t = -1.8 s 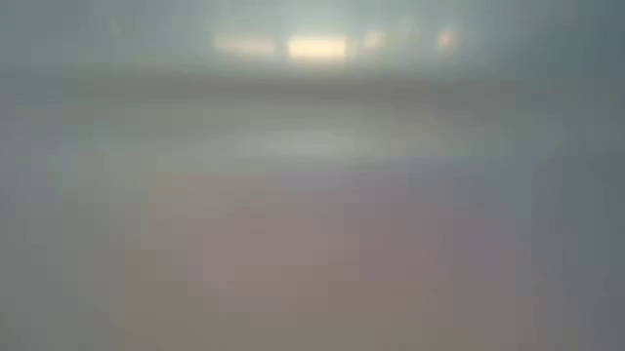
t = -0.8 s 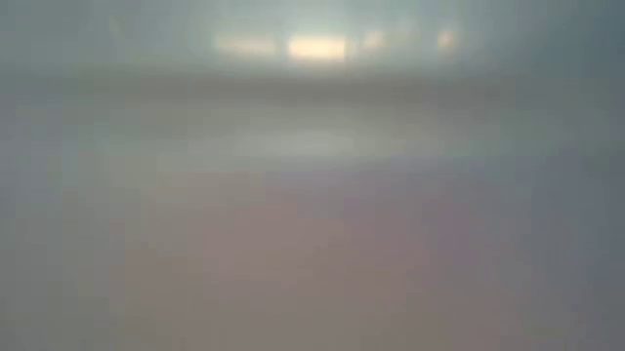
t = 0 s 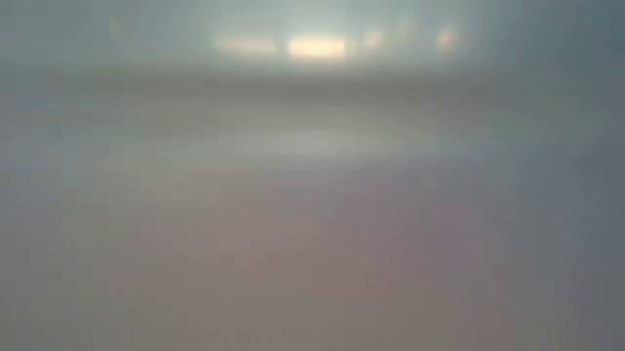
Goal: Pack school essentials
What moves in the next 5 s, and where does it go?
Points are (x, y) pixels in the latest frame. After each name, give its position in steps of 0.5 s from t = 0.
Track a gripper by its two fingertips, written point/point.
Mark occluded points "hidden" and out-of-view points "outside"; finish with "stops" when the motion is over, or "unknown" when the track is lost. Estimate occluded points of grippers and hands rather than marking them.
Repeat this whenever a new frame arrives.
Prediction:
robot's left gripper: (161, 57)/(161, 57) (161, 57)/(161, 57) (161, 13)/(161, 13) (213, 8)/(213, 8) (229, 25)/(229, 25) stops
robot's right gripper: (470, 46)/(470, 46) (462, 55)/(462, 55) (470, 65)/(470, 65) (493, 80)/(493, 80) (525, 98)/(527, 99) (513, 113)/(528, 117) (504, 129)/(527, 133) (508, 179)/(536, 183) (518, 222)/(549, 225) (530, 240)/(562, 243) (538, 244)/(565, 247)

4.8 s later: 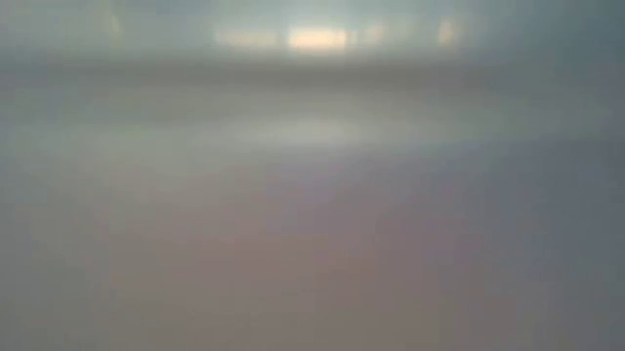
robot's left gripper: (229, 25)/(229, 25) (229, 25)/(229, 25) (229, 25)/(229, 25) (229, 25)/(229, 25) (228, 26)/(228, 26) (226, 28)/(226, 28) (225, 28)/(225, 28) (223, 22)/(223, 22) (204, 51)/(204, 51) (112, 104)/(112, 104) outside
robot's right gripper: (534, 243)/(566, 247) (547, 245)/(563, 247) (551, 246)/(558, 246) (531, 233)/(537, 234) (491, 201)/(496, 202) (443, 146)/(447, 148) (411, 109)/(414, 113) (384, 69)/(386, 74) (383, 60)/(385, 65) (382, 58)/(383, 62) (382, 52)/(383, 57)

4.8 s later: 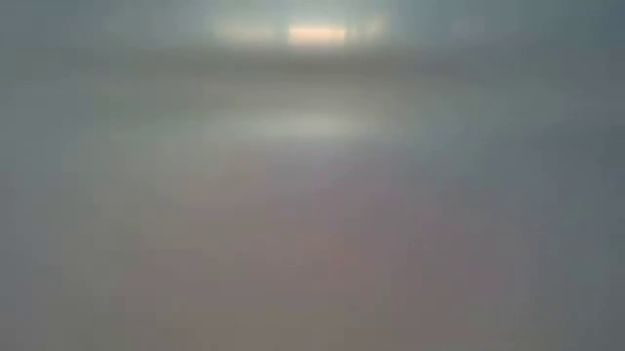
translucent plastic box: (312, 173) (312, 175) (312, 210) stops
red-handled scissors: hidden hidden (400, 62) (410, 56) (433, 39) (433, 27) (416, 37) (401, 56) hidden hidden hidden
robot's left gripper: (38, 145)/(38, 145) outside (46, 211)/(46, 211) (42, 199)/(42, 199) (96, 20)/(96, 20) outside outside outside outside outside outside
robot's right gripper: (382, 51)/(383, 57) (382, 52)/(383, 57) (381, 50)/(382, 55) (384, 43)/(384, 49) outside/(394, 5) outside outside/(358, 15) (360, 49)/(355, 62) (364, 45)/(354, 69) outside/(375, 35) outside

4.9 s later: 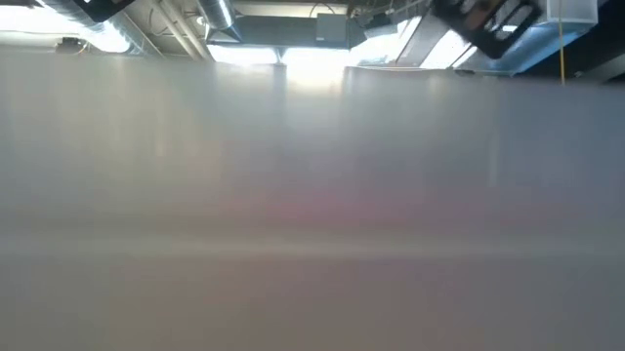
translucent plastic box: (312, 210) (312, 210) (312, 210) (312, 210) (312, 212) (312, 217) (312, 222) stops
robot's left gripper: outside outside outside outside outside outside outside outside outside (145, 9)/(145, 9) (175, 59)/(175, 59)
robot's right gripper: outside outside outside outside outside outside outside outside/(604, 127) (608, 125)/(603, 129) (450, 58)/(450, 58) (442, 46)/(442, 46)

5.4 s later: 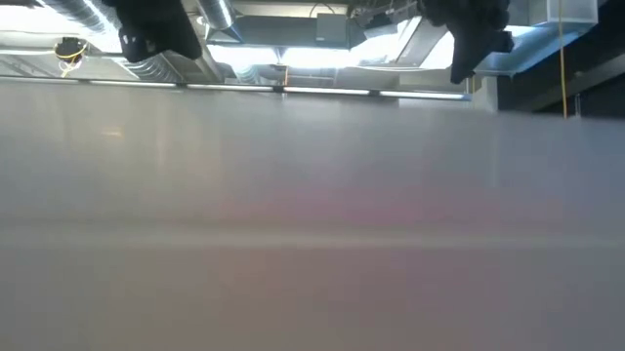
robot's left gripper: (199, 57)/(199, 57) (179, 87)/(179, 87) (145, 108)/(152, 102) (52, 118)/(79, 116) (69, 122)/(97, 121) (65, 128)/(93, 129) (67, 129)/(95, 130) (72, 130)/(100, 129) (74, 129)/(101, 129) (68, 131)/(105, 132) (49, 130)/(114, 136)
robot's right gripper: (454, 85)/(454, 85) (448, 91)/(448, 91) (440, 86)/(440, 86) (431, 77)/(431, 78) (391, 54)/(391, 54) (369, 52)/(369, 53) (357, 42)/(357, 42) stops

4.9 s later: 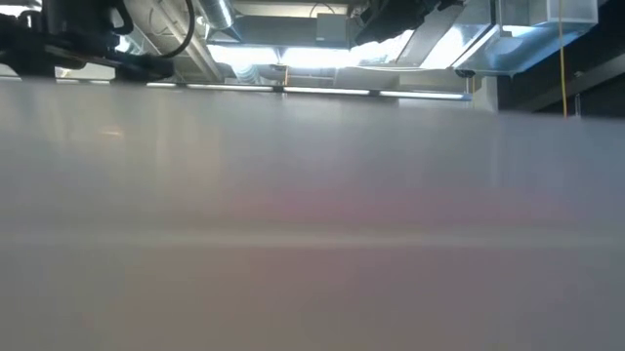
robot's left gripper: (53, 130)/(114, 135) (33, 143)/(99, 152) (24, 179)/(91, 185) (9, 202)/(80, 203) (11, 211)/(82, 210) outside/(74, 222) (6, 226)/(86, 224) (5, 226)/(86, 223) (6, 225)/(84, 223) (15, 225)/(86, 220) (23, 224)/(84, 219)

